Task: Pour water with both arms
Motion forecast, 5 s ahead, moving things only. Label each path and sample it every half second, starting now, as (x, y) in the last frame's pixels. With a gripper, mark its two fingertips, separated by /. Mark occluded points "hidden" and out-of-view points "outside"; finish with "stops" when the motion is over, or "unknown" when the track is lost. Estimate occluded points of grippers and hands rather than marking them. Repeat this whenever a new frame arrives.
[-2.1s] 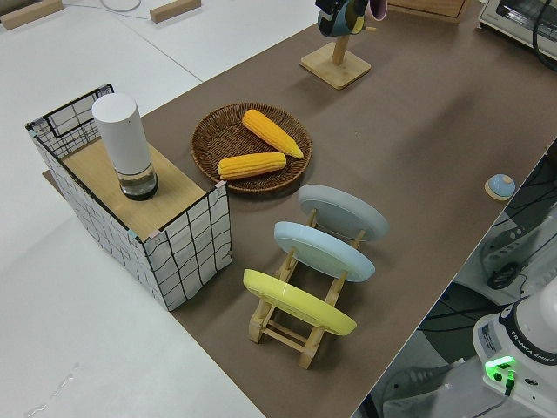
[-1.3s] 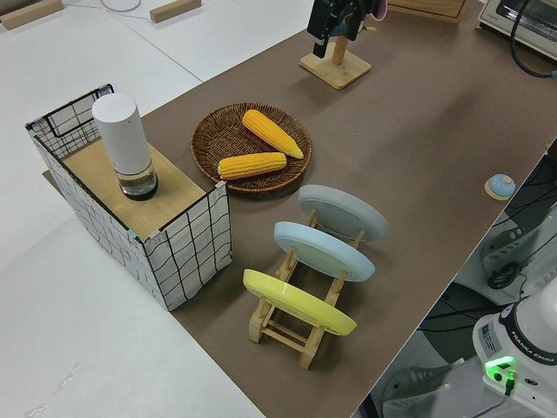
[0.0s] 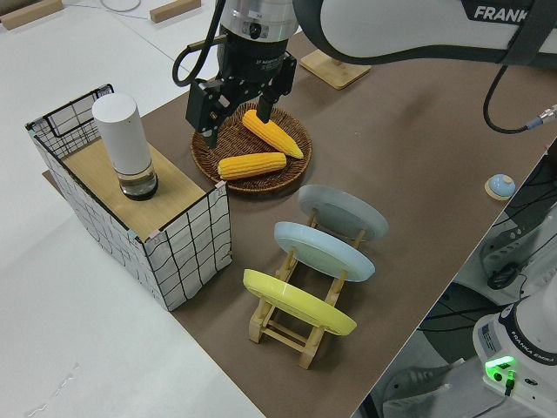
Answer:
clear water bottle with white sleeve: (126, 146) (126, 146) (126, 146) (125, 146) (124, 146) (121, 143) (114, 134) (113, 118) (141, 71) (188, 56) (248, 63)
robot's left gripper: (252, 134)/(202, 159) (210, 164)/(155, 195) (166, 144)/(114, 175) (151, 130)/(100, 157) (146, 130)/(99, 159) (134, 135)/(102, 155) (125, 134)/(93, 154) (122, 94)/(90, 116) (168, 29)/(138, 48) (227, 8)/(199, 28) (279, 36)/(256, 54)
robot's right gripper: outside (410, 2)/(403, 16) outside/(376, 7) outside outside outside outside outside outside (443, 12)/(442, 13) (429, 54)/(428, 55)

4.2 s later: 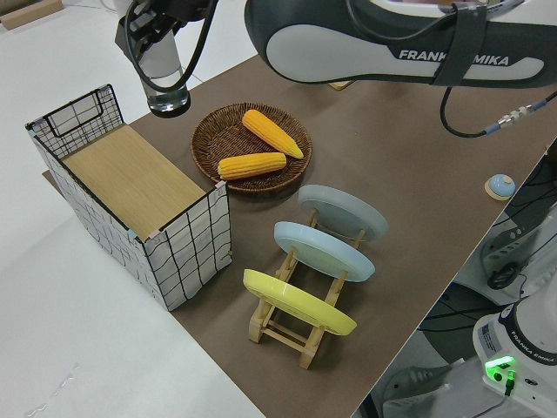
clear water bottle with white sleeve: (152, 52) (212, 59) (272, 65) (324, 74) (347, 88) (368, 101) (384, 106) (400, 112) (413, 120) (422, 131) (423, 135)
pink mug: hidden hidden hidden (399, 94) (388, 111) (379, 125) stops
robot's left gripper: (192, 15)/(162, 35) (247, 17)/(220, 35) (301, 51)/(282, 68) (344, 79)/(328, 94) (367, 93)/(351, 109) (367, 94)/(351, 110) (375, 97)/(359, 112) (402, 106)/(385, 118) (424, 117)/(407, 128) (431, 131)/(413, 141) (424, 133)/(406, 144)
robot's right gripper: outside (440, 26)/(439, 27) (423, 65)/(422, 66) (403, 103)/(402, 104) (395, 114)/(388, 116) (402, 79)/(381, 81) outside outside outside outside outside

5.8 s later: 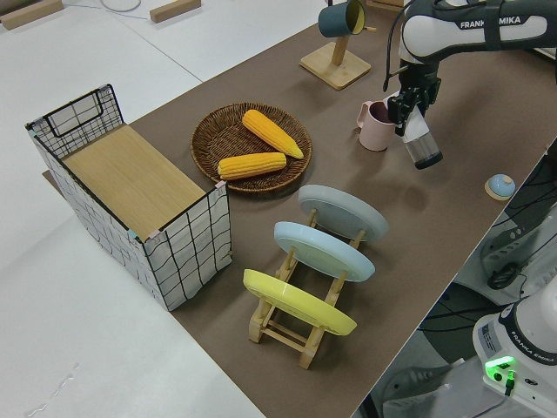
clear water bottle with white sleeve: (413, 130) (419, 129) (421, 128) (420, 126) (420, 125) (384, 99) (337, 63) (276, 71) (211, 95) (146, 118) (127, 138)
robot's left gripper: (417, 125)/(401, 135) (424, 124)/(407, 134) (427, 118)/(410, 128) (422, 110)/(407, 121) (422, 120)/(407, 131) (404, 114)/(390, 127) (353, 69)/(338, 84) (270, 43)/(248, 58) (189, 68)/(158, 86) (150, 106)/(117, 126) (134, 129)/(101, 149)

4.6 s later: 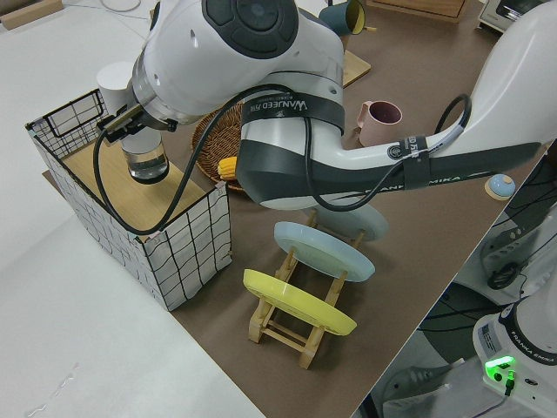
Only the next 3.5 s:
clear water bottle with white sleeve: (133, 123) (126, 142) (124, 149) stops
robot's left gripper: (146, 112)/(113, 132) (134, 133)/(101, 152) (134, 139)/(103, 158) (141, 134)/(97, 163) (145, 142)/(97, 177) (180, 121)/(133, 161) (266, 41)/(230, 71) (334, 15)/(307, 39)

